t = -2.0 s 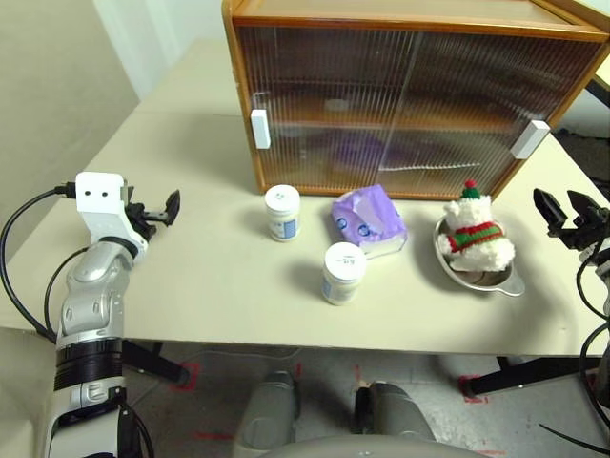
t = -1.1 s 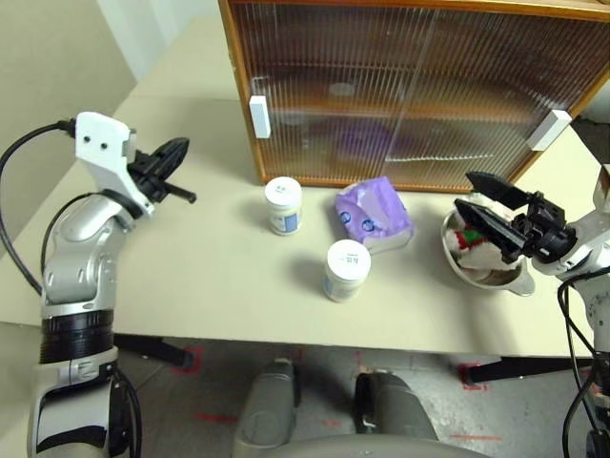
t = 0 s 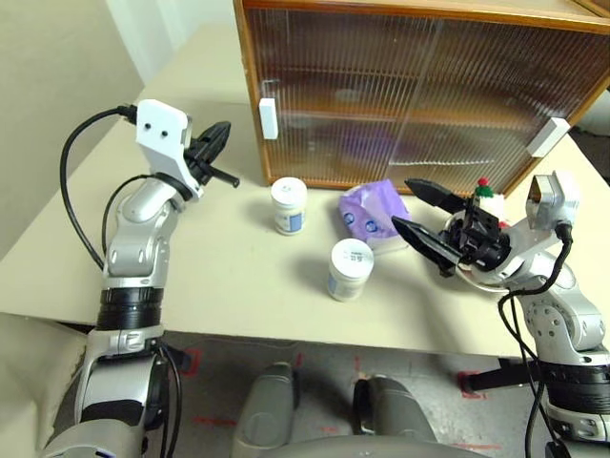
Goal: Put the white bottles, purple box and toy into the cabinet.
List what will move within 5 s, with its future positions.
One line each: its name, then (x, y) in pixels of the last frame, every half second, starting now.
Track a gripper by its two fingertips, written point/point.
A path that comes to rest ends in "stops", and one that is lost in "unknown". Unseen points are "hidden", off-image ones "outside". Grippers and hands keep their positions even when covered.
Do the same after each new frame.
ribbed glass sliding door: (336, 96) (338, 100) (339, 103) (346, 105) (368, 107) (374, 108) (359, 107) (367, 110) (378, 109) (413, 108) (415, 108)
white bottle with blue label: (289, 206) (288, 207) (286, 208) (283, 208) (275, 210) (265, 212) (253, 216) (261, 214) (261, 216) (258, 217) (255, 217)
white bottle with blue label: (350, 270) (348, 269) (346, 267) (343, 266) (335, 266) (328, 266) (318, 267) (322, 265) (323, 268) (321, 269) (318, 269)
purple tissue pack: (376, 217) (373, 217) (370, 217) (366, 217) (359, 216) (349, 216) (339, 216) stops
left gripper: (226, 122)/(230, 124) (241, 117)/(245, 119) (255, 115)/(259, 117) (271, 113)/(275, 115) (296, 108)/(300, 111) (311, 99)/(315, 102) (311, 86)/(315, 89) (290, 112)/(295, 115) (306, 120)/(310, 123) (327, 119)/(332, 124) (269, 133)/(284, 148)
right gripper: (392, 218)/(404, 181) (390, 220)/(404, 184) (389, 221)/(405, 185) (388, 222)/(404, 186) (382, 223)/(401, 188) (379, 219)/(401, 187) (375, 216)/(400, 185) (368, 216)/(392, 184) stops

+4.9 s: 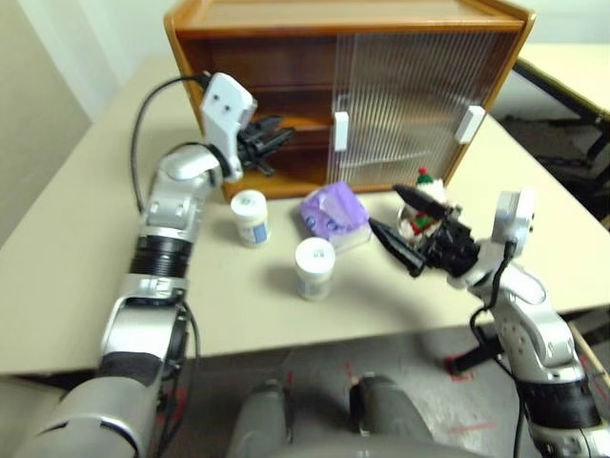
ribbed glass sliding door: (409, 107) (438, 111) (446, 110) (450, 110) (449, 109) (446, 109) (443, 107) (437, 106) (437, 102) (437, 92) (437, 86)
white bottle with blue label: (251, 219) (273, 213) (275, 213) (277, 212) (279, 199) (281, 183) (289, 169) (288, 156) (290, 152) (292, 146) (291, 141)
white bottle with blue label: (315, 269) (334, 267) (335, 269) (337, 271) (336, 271) (335, 271) (333, 271) (330, 271) (329, 271) (327, 268) (325, 267)
purple tissue pack: (335, 217) (355, 218) (358, 219) (361, 219) (360, 219) (358, 219) (356, 218) (352, 217) (351, 216) (350, 211) (348, 208)
left gripper: (282, 117)/(294, 130) (215, 194)/(247, 219) (237, 198)/(269, 220) (256, 209)/(286, 230) (264, 200)/(294, 218) (269, 187)/(300, 201) (276, 175)/(306, 184) (272, 163)/(303, 170) (275, 161)/(306, 168) (277, 155)/(308, 161) (276, 150)/(308, 156)
right gripper: (368, 219)/(393, 186) (373, 217)/(393, 184) (372, 218)/(391, 185) (374, 214)/(395, 181) (376, 214)/(397, 181) (377, 215)/(399, 183) (378, 216)/(400, 183) (380, 208)/(409, 178) (380, 208)/(409, 178) (384, 193)/(417, 169) (386, 190)/(420, 168)

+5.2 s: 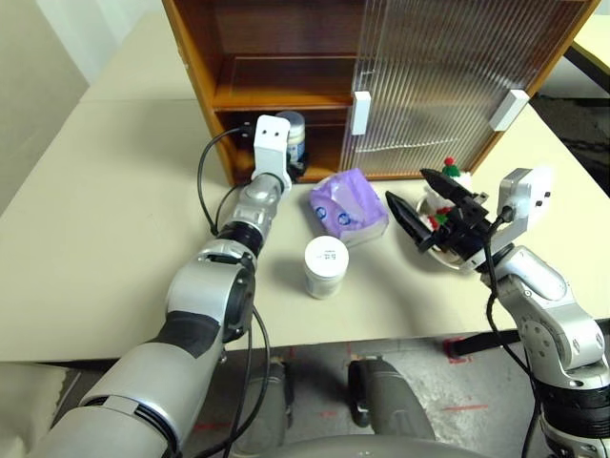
ribbed glass sliding door: (437, 85) (436, 85) (435, 85) (440, 86) (439, 90) (437, 94) (433, 98) (432, 97) (435, 96) (432, 96) (425, 96)
white bottle with blue label: (290, 139) (289, 139) (292, 139) (299, 139) (300, 142) (301, 145) (299, 148) (299, 148) (306, 146) (321, 146) (325, 145)
left gripper: (275, 149)/(308, 155) (273, 149)/(308, 155) (269, 152)/(314, 159) (271, 154)/(318, 161) (267, 159)/(292, 163) (263, 162)/(270, 163) (264, 153)/(270, 154) (277, 143)/(283, 144) (288, 142)/(292, 143) (303, 143)/(307, 145) (296, 145)/(304, 151)
right gripper: (386, 192)/(420, 170) (384, 192)/(418, 169) (373, 191)/(405, 166) (352, 190)/(381, 156) (349, 190)/(378, 155) (347, 190)/(375, 155) (346, 190)/(374, 155) (344, 193)/(372, 157) (346, 194)/(375, 159) (348, 194)/(377, 159) (352, 198)/(380, 162)

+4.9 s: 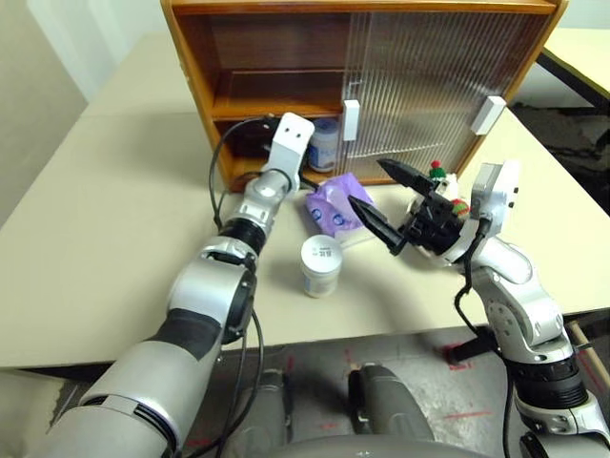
ribbed glass sliding door: (423, 95) (432, 99) (434, 100) (433, 99) (430, 99) (427, 98) (433, 99) (435, 98) (437, 91) (440, 85) (441, 83)
white bottle with blue label: (323, 145) (332, 146) (335, 147) (335, 147) (332, 147) (329, 147) (333, 147) (334, 146) (334, 140) (334, 135) (334, 133)
white bottle with blue label: (321, 266) (327, 264) (328, 261) (328, 260) (323, 260) (302, 236) (273, 175) (281, 154) (282, 147) (276, 137) (275, 134)
left gripper: (305, 139)/(310, 141) (258, 169)/(280, 190) (265, 212)/(284, 246) (307, 243)/(317, 285) (326, 250)/(336, 291) (307, 231)/(323, 260) (267, 175)/(294, 189) (267, 157)/(297, 165) (266, 153)/(299, 159) (259, 149)/(298, 155) (257, 146)/(298, 152)
right gripper: (348, 197)/(377, 160) (369, 203)/(392, 168) (387, 201)/(409, 168) (393, 201)/(416, 167) (393, 202)/(418, 168) (394, 203)/(419, 170) (391, 204)/(415, 170) (382, 209)/(405, 175) (372, 208)/(399, 176) (360, 212)/(388, 180) (359, 212)/(386, 180)

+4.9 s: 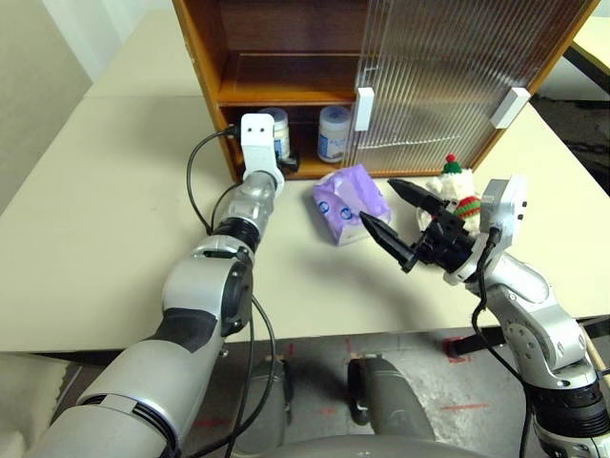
ribbed glass sliding door: (440, 83) (442, 81) (441, 81) (441, 85) (437, 93) (433, 95) (429, 97) stops
white bottle with blue label: (334, 134) (334, 133) (334, 133) (334, 135) (334, 141) (333, 143) (330, 145) stops
white bottle with blue label: (274, 135) (279, 134) (280, 134) (281, 137) (281, 143) (282, 145) (281, 147) stops
left gripper: (256, 147)/(297, 153) (259, 143)/(300, 149) (259, 144)/(301, 149) (259, 151)/(302, 157) (256, 163)/(300, 169) (269, 192)/(304, 205) (302, 216)/(333, 223) (329, 223)/(343, 213) (317, 216)/(324, 199) (309, 220)/(316, 201) (334, 219)/(343, 203)
right gripper: (359, 212)/(387, 180) (355, 211)/(383, 179) (351, 206)/(379, 175) (341, 202)/(367, 170) (338, 198)/(364, 166) (337, 198)/(363, 166) (337, 198)/(361, 164) (339, 201)/(363, 169) stops

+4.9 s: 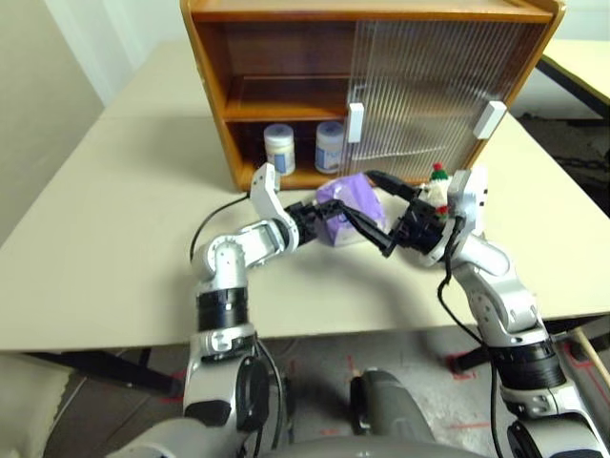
purple tissue pack: (350, 210) (354, 208) (322, 172) (297, 122) (299, 102) (299, 86) (299, 79) (292, 80) (295, 80) (291, 77) (285, 75)
left gripper: (334, 220)/(344, 202) (336, 214)/(340, 207) (301, 181)/(304, 172) (273, 139)/(275, 131) (278, 115)/(280, 107) (284, 99)/(286, 91) (287, 95)/(288, 82) (276, 88)/(279, 45) (294, 106)/(299, 89) (296, 105)/(302, 100) (292, 97)/(299, 97)
right gripper: (340, 204)/(365, 173) (346, 202)/(371, 169) (342, 198)/(367, 164) (341, 183)/(368, 147) (344, 184)/(371, 148) (345, 186)/(372, 148) (343, 185)/(371, 149) (342, 188)/(369, 151) (337, 190)/(364, 155) stops

